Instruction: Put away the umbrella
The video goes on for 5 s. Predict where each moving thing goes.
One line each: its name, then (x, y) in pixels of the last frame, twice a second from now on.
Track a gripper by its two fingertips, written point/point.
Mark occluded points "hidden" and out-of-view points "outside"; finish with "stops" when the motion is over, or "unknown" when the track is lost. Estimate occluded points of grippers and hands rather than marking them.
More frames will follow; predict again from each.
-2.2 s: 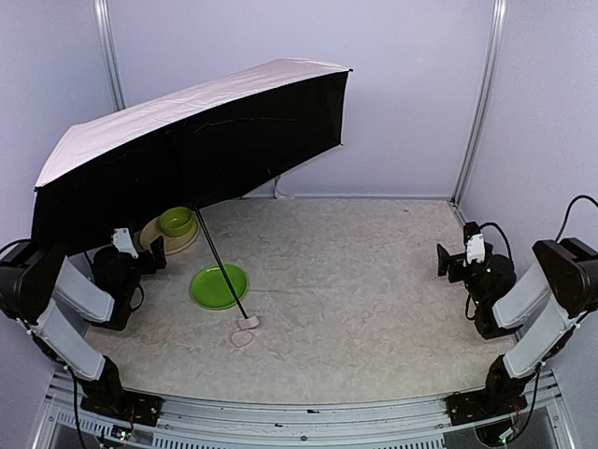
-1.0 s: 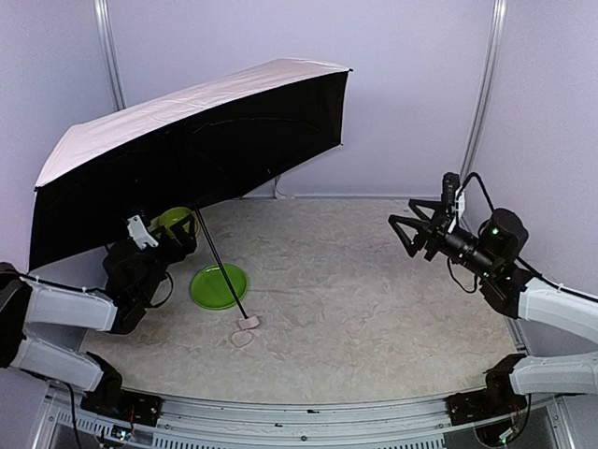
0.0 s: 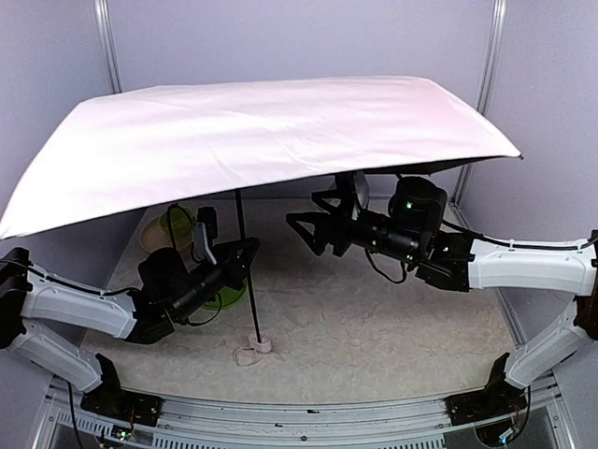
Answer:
pink and black umbrella: (257, 159) (285, 136) (299, 250) (299, 254) (299, 241) (299, 240) (295, 230) (287, 220) (283, 219) (283, 224) (284, 228)
robot's left gripper: (255, 239)/(257, 240) (279, 242)/(281, 243) (284, 251)/(286, 253) (269, 240)/(289, 267) (263, 234)/(282, 260) (295, 281)/(295, 283) (299, 273)/(300, 275) stops
robot's right gripper: (288, 218)/(312, 197) (244, 175)/(272, 155) (243, 161)/(246, 159) (250, 149)/(252, 147) (259, 126)/(261, 124) (258, 130)/(261, 128) (287, 104)/(309, 100) (281, 85)/(312, 83) (287, 78)/(314, 79) (292, 80)/(310, 81) (298, 79)/(305, 79)

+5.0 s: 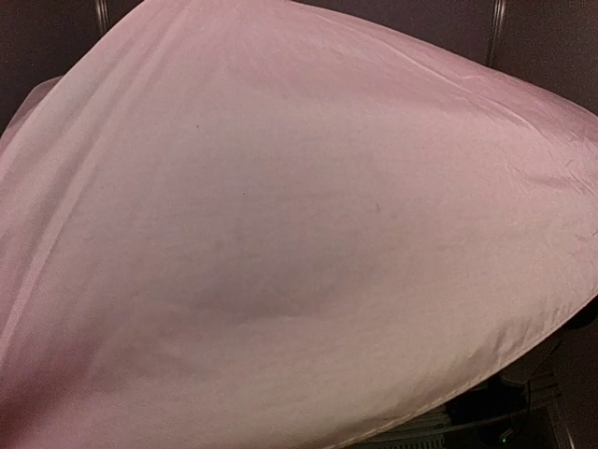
pink and black umbrella: (284, 228) (284, 226) (294, 156) (298, 214) (299, 224) (295, 107) (298, 95) (299, 81) (302, 110) (309, 212) (311, 165)
robot's left gripper: (300, 276)/(302, 278) (295, 283)/(297, 285) (287, 277)/(288, 279) (286, 274)/(287, 276) (289, 278)/(290, 280) (287, 256)/(288, 257) (301, 270)/(301, 272) (296, 261)/(295, 263) (298, 265)/(298, 267) (301, 242)/(308, 257) (302, 251)/(303, 252)
robot's right gripper: (298, 79)/(305, 79) (284, 86)/(308, 85) (270, 114)/(290, 102) (252, 137)/(273, 118) (247, 166)/(259, 145) (281, 174)/(298, 151) (262, 188)/(274, 161) (291, 211)/(296, 171) (263, 199)/(263, 196) (271, 174)/(273, 173) (276, 178)/(280, 178)

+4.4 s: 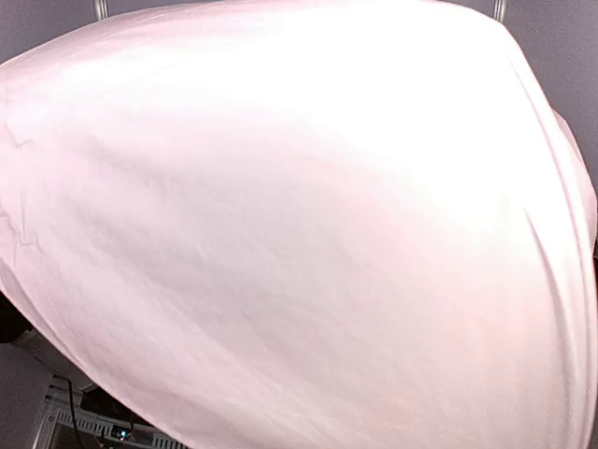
pink and black umbrella: (308, 220) (311, 173) (313, 126) (313, 117) (313, 117) (313, 117) (313, 120) (316, 132) (319, 151) (322, 172) (319, 186)
robot's left gripper: (301, 244)/(307, 262) (301, 250)/(302, 251) (306, 275)/(307, 276) (309, 276)/(310, 277) (310, 277)/(311, 278) (310, 277)/(311, 278) (309, 275)/(310, 276) (298, 269)/(299, 270) (296, 274)/(297, 275) (303, 265)/(305, 267) (316, 250)/(317, 251)
robot's right gripper: (268, 178)/(268, 176) (276, 179)/(277, 178) (306, 129)/(316, 130) (314, 107)/(321, 109) (315, 106)/(318, 107) (315, 101)/(317, 102) (313, 103)/(314, 103) (311, 115)/(312, 115) (308, 136)/(311, 135) (310, 144)/(313, 143) (309, 163)/(313, 161)

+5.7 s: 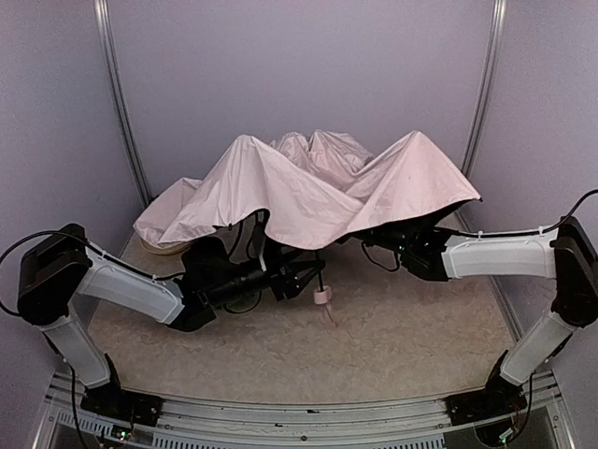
pink and black umbrella: (313, 201) (356, 188) (343, 221) (325, 256) (313, 258) (301, 253) (293, 251) (272, 240) (285, 264) (304, 291) (314, 295)
robot's left gripper: (311, 244)/(324, 263) (306, 306)/(307, 345) (218, 127)/(224, 150) (246, 152)/(272, 170) (293, 195)/(314, 218) (296, 196)/(301, 200) (268, 197)/(272, 200) (237, 184)/(242, 185) (270, 201)/(273, 204) (309, 256)/(309, 262) (314, 231)/(316, 263)
robot's right gripper: (307, 204)/(311, 202) (377, 151)/(382, 149) (352, 216)/(355, 211) (326, 233)/(330, 227) (297, 249)/(300, 242) (292, 255)/(300, 236) (342, 300)/(361, 267) (368, 316)/(387, 294) (410, 241)/(422, 200) (300, 284)/(306, 242) (314, 283)/(315, 269)

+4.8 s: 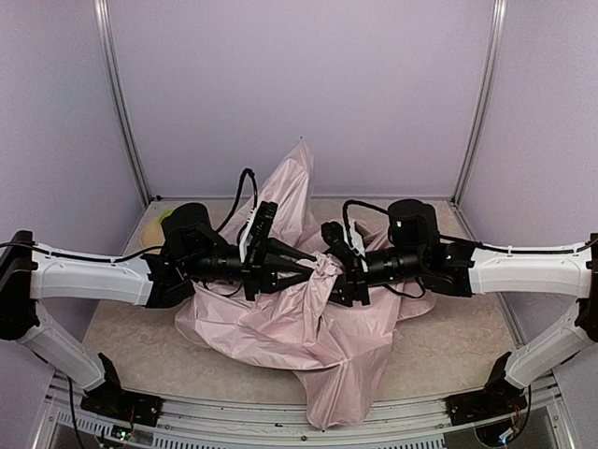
pink and black umbrella: (308, 297) (322, 292) (350, 281) (350, 300) (348, 317) (345, 335) (335, 334) (330, 316) (326, 303) stops
robot's left gripper: (314, 263)/(314, 270) (260, 170)/(273, 211) (238, 264)/(258, 292) (305, 248)/(321, 285) (312, 272)/(317, 297) (301, 295)/(304, 311) (293, 300)/(293, 300) (290, 289)/(290, 289) (284, 280)/(284, 280) (281, 281)/(282, 281) (279, 281)/(279, 281)
robot's right gripper: (306, 292)/(306, 269) (330, 262)/(333, 254) (357, 246)/(361, 238) (314, 282)/(315, 272) (301, 295)/(301, 275) (312, 294)/(322, 256) (381, 266)/(396, 235) (391, 304)/(413, 298) (347, 365)/(368, 354) (336, 387)/(347, 381) (385, 330)/(385, 330)

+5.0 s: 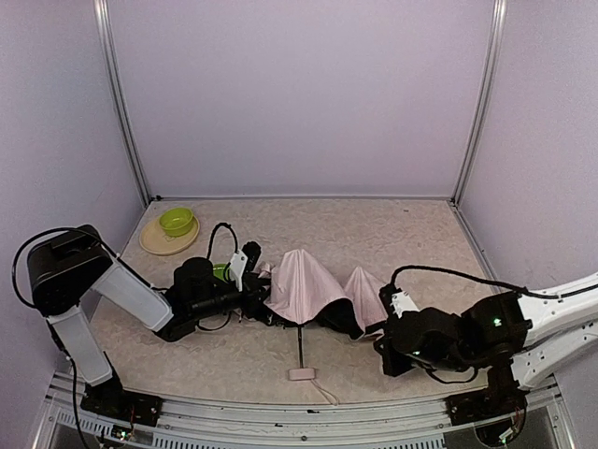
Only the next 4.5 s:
pink and black umbrella: (325, 301) (351, 309) (357, 316) (348, 303) (344, 301) (344, 300) (345, 295) (330, 289) (324, 297) (321, 307)
robot's left gripper: (279, 280)/(279, 281) (300, 295)/(301, 295) (330, 275)/(340, 298) (276, 214)/(303, 237) (268, 187)/(296, 215) (318, 220)/(344, 242) (317, 223)/(317, 223) (274, 223)/(274, 223) (268, 233)/(268, 233) (291, 261)/(292, 261)
robot's right gripper: (376, 345)/(376, 345) (381, 228)/(381, 227) (304, 228)/(304, 228) (342, 195)/(342, 194) (327, 204)/(327, 204) (328, 187)/(328, 187) (318, 194)/(319, 193) (347, 199)/(371, 185) (364, 294)/(382, 282) (320, 340)/(330, 325)

